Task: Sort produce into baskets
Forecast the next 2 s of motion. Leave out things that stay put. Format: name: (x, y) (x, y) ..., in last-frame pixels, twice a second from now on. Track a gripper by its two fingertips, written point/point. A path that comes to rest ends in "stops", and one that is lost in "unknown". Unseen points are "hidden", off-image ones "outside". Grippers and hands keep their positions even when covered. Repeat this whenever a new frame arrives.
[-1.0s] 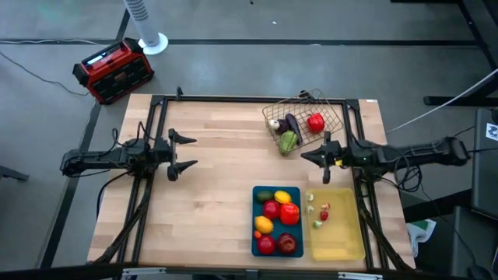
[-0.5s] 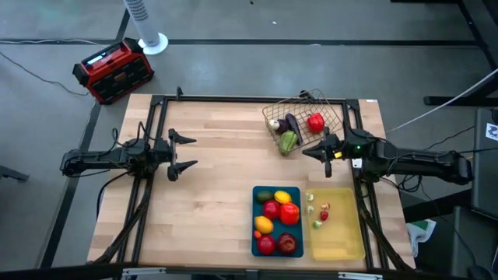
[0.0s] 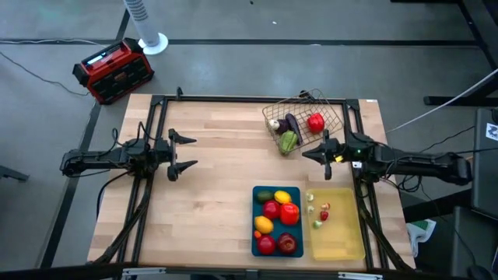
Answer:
robot's right gripper: (302, 154)/(302, 154) (310, 156)/(310, 156) (313, 152)/(313, 152) stops

